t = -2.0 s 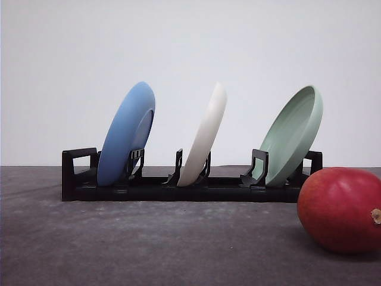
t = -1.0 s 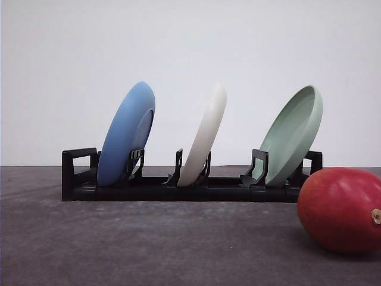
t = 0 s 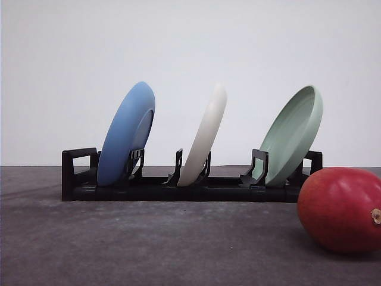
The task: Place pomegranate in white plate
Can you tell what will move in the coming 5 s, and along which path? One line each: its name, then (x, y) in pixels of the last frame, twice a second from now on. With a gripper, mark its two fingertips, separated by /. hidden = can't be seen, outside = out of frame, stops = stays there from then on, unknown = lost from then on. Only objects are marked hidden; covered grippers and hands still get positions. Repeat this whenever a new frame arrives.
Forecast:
white plate: (203, 135) (203, 135) (203, 135) (203, 135) (209, 98) (218, 52) (226, 6) (153, 18) (101, 85) (122, 183) (133, 215)
robot's left gripper: outside (153, 15)/outside (219, 80)/(253, 65) (230, 125)/(251, 120) (235, 117)/(235, 117) (251, 26)/(251, 26) outside outside (134, 90)/(134, 90) (172, 214)/(172, 214) (160, 216)/(192, 263)

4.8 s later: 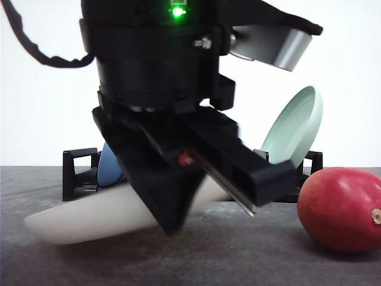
white plate: (131, 206) (135, 229) (136, 238) stops
red pomegranate: (344, 210) (344, 210) (344, 210) (344, 210) (329, 188) (299, 162) (246, 176) (194, 189) (152, 200) stops
robot's left gripper: (166, 221)/(181, 245) (160, 163)/(204, 188) outside outside outside outside outside outside outside outside outside
robot's right gripper: outside outside (312, 58)/(359, 98) (308, 186)/(367, 211) (312, 228)/(355, 245) (239, 150)/(276, 168) (124, 197)/(169, 210) (109, 220)/(163, 233) (96, 212)/(166, 231) (203, 4)/(265, 45) outside

